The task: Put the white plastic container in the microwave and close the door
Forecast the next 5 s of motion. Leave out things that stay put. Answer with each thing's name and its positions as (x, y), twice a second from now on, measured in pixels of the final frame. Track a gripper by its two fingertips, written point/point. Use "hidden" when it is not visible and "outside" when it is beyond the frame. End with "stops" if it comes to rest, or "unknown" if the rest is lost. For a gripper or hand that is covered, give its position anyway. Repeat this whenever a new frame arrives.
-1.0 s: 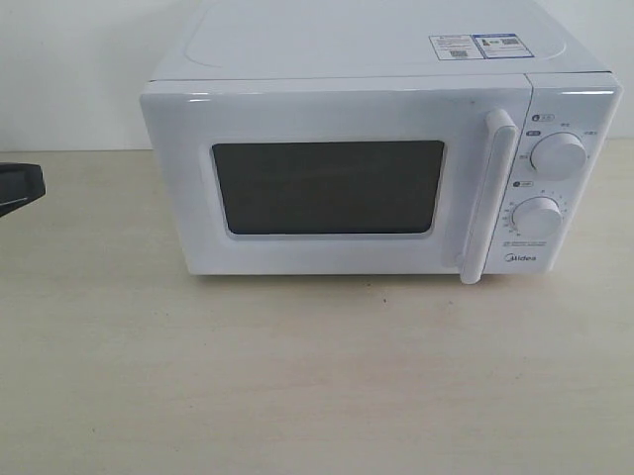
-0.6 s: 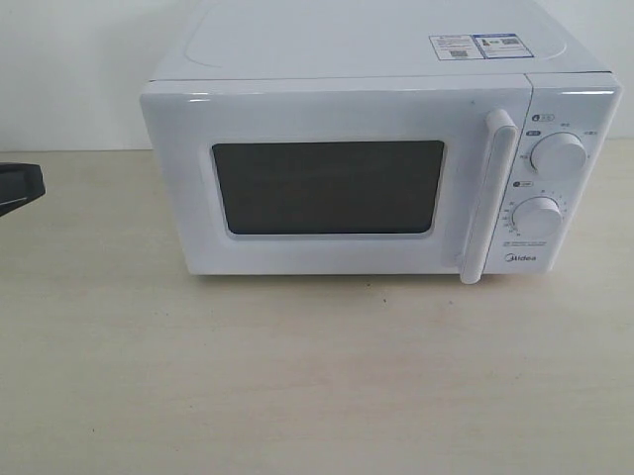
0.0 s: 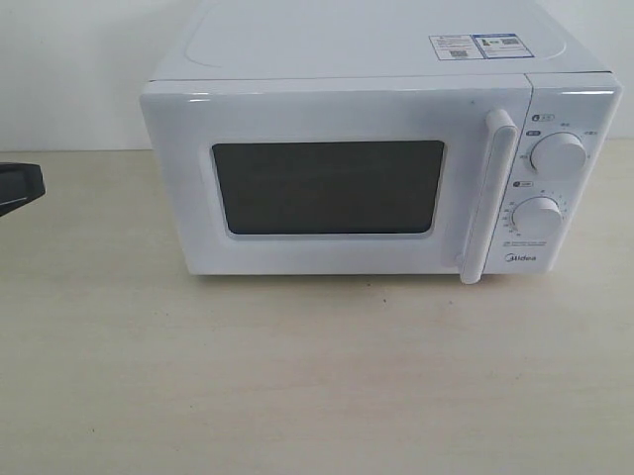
robot's left gripper: (38, 176)/(41, 177) outside outside outside outside outside outside outside outside stops

